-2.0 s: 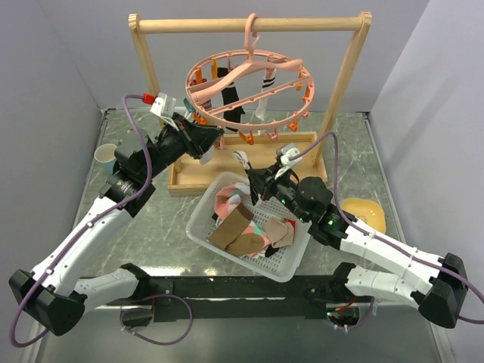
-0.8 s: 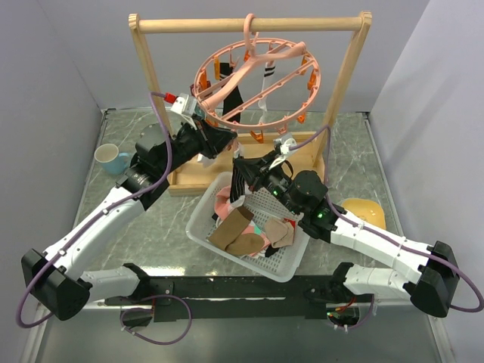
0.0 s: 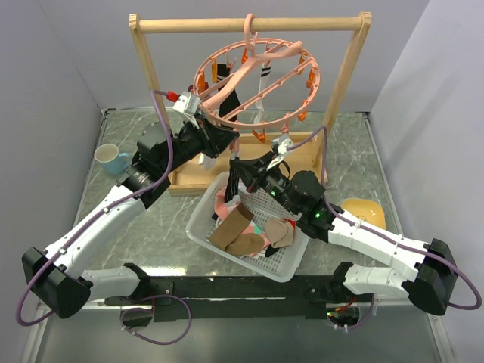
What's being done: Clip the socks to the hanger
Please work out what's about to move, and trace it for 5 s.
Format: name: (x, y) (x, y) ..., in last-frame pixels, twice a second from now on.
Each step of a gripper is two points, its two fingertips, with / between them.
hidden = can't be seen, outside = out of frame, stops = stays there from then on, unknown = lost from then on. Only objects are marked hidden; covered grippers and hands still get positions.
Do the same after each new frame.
black sock with thin white stripes: (232, 181) (232, 181) (232, 181) (234, 178) (233, 176) (233, 162) (231, 155) (209, 147) (206, 148) (209, 152) (210, 153)
robot's left gripper: (236, 132)/(237, 133) (236, 132)/(237, 133) (236, 132)/(237, 132) (234, 131)/(238, 133) (226, 132)/(243, 139) (212, 129)/(236, 133) (198, 124)/(222, 124) (181, 120)/(205, 116) (180, 120)/(203, 115) (178, 120)/(202, 115) (166, 128)/(189, 129)
robot's right gripper: (232, 161)/(232, 161) (232, 161)/(232, 161) (233, 158)/(233, 158) (232, 156)/(232, 156) (233, 157)/(233, 157) (229, 173)/(251, 157) (260, 154)/(287, 142) (269, 139)/(295, 128) (256, 138)/(271, 126) (253, 130)/(258, 125) (252, 131)/(257, 126)

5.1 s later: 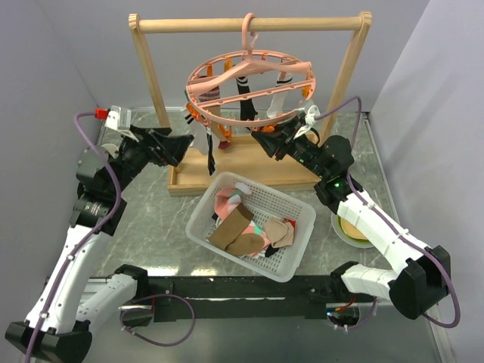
black sock with thin white stripes: (210, 153) (210, 156) (205, 152) (201, 148) (202, 145) (198, 144) (198, 140) (196, 141) hidden (200, 144) (201, 144)
robot's left gripper: (170, 129)/(192, 135) (225, 136)/(240, 147) (228, 123)/(247, 134) (227, 122)/(244, 130) (231, 121)/(247, 127) (236, 122)/(243, 124) (236, 123)/(241, 124) (227, 125)/(232, 127) (229, 128)/(234, 130) (233, 131)/(237, 134) (236, 133)/(241, 135)
robot's right gripper: (253, 132)/(257, 127) (249, 135)/(253, 131) (238, 138)/(242, 134) (237, 137)/(242, 133) (237, 137)/(242, 133) (237, 137)/(242, 133) (239, 146)/(249, 139) (252, 167)/(273, 155) (240, 200)/(264, 187) (239, 215)/(260, 206) (249, 220)/(261, 218)

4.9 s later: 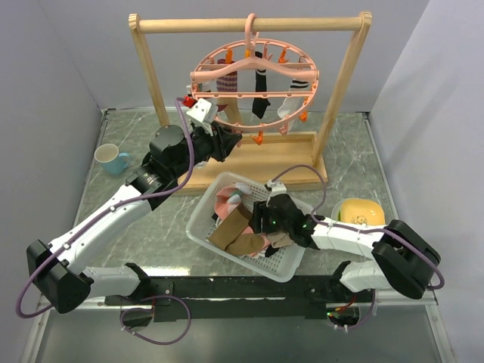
brown sock: (236, 232) (236, 232) (236, 231) (236, 231) (237, 229) (243, 212) (242, 207) (240, 206) (243, 200) (244, 193) (244, 188)
robot's right gripper: (249, 223)/(263, 220) (242, 217)/(252, 216) (245, 213)/(250, 212) (251, 210)/(251, 210) (251, 210)/(251, 210) (239, 187)/(239, 187) (243, 182)/(243, 182) (238, 175)/(238, 175) (239, 164)/(239, 164) (241, 156)/(241, 156) (242, 152)/(242, 152)

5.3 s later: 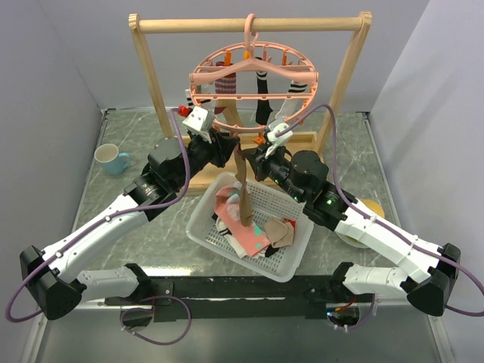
brown sock: (244, 185) (242, 190) (241, 194) (241, 194) (241, 194) (241, 194) (241, 195) (241, 196) (240, 193) (240, 190) (240, 187)

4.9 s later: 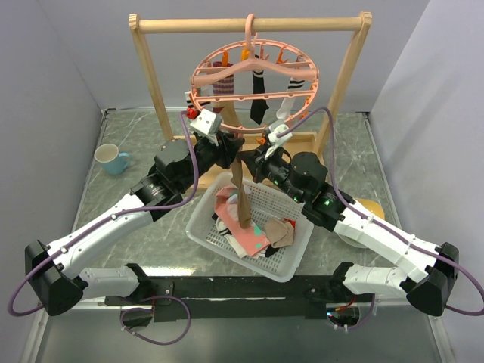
pink round clip hanger: (254, 82) (254, 82) (254, 82) (253, 82) (252, 82) (253, 82) (253, 82) (251, 80) (246, 73) (246, 75) (251, 86)
black sock with thin white stripes: hidden hidden hidden hidden (205, 151) (207, 150) (211, 152) (206, 145) (193, 127) (185, 116) hidden
brown sock: (240, 187) (240, 185) (245, 188) (244, 182) (244, 176) (247, 175) (248, 172) (243, 169) (230, 164) (220, 160) (216, 158)
robot's left gripper: (238, 137)/(243, 139) (238, 137)/(243, 139) (238, 137)/(243, 139) (230, 134)/(247, 143) (216, 130)/(242, 141) (193, 124)/(219, 132) (212, 132)/(231, 148) (283, 166)/(296, 191) (258, 136)/(282, 154) (206, 115)/(234, 125) (205, 126)/(232, 137)
robot's right gripper: (240, 152)/(240, 152) (240, 150)/(240, 150) (243, 146)/(243, 146) (243, 147)/(243, 147) (244, 148)/(244, 148) (237, 160)/(259, 144) (277, 140)/(308, 128) (306, 117)/(340, 117) (304, 118)/(337, 117) (302, 123)/(335, 120) (286, 131)/(300, 125)

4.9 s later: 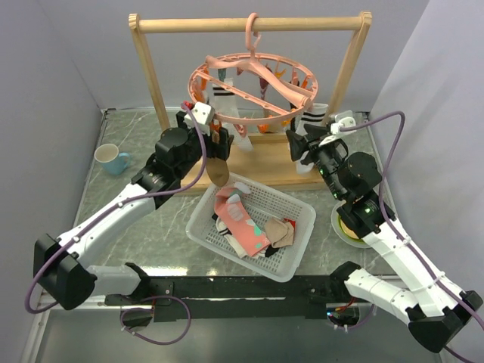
pink round clip hanger: (252, 86) (248, 82) (250, 84) (246, 84) (237, 82) (233, 85) stops
black sock with thin white stripes: hidden (188, 121) (197, 118) (198, 115) (190, 115) hidden hidden hidden hidden hidden (181, 125)
robot's left gripper: (205, 125)/(232, 136) (205, 134)/(231, 146) (199, 132)/(225, 144) (198, 132)/(224, 144) (201, 133)/(226, 145) (203, 134)/(228, 147) (203, 134)/(228, 147) (203, 134)/(228, 147) (203, 134)/(228, 147) (201, 135)/(226, 149) (202, 137)/(223, 148)
robot's right gripper: (287, 130)/(304, 124) (265, 147)/(275, 138) (244, 162)/(261, 137) (239, 148)/(252, 129) (240, 134)/(254, 117) (243, 138)/(252, 130) (244, 148)/(260, 134) (239, 150)/(255, 134) (234, 138)/(246, 127) (236, 129)/(239, 127) (231, 134)/(234, 131)

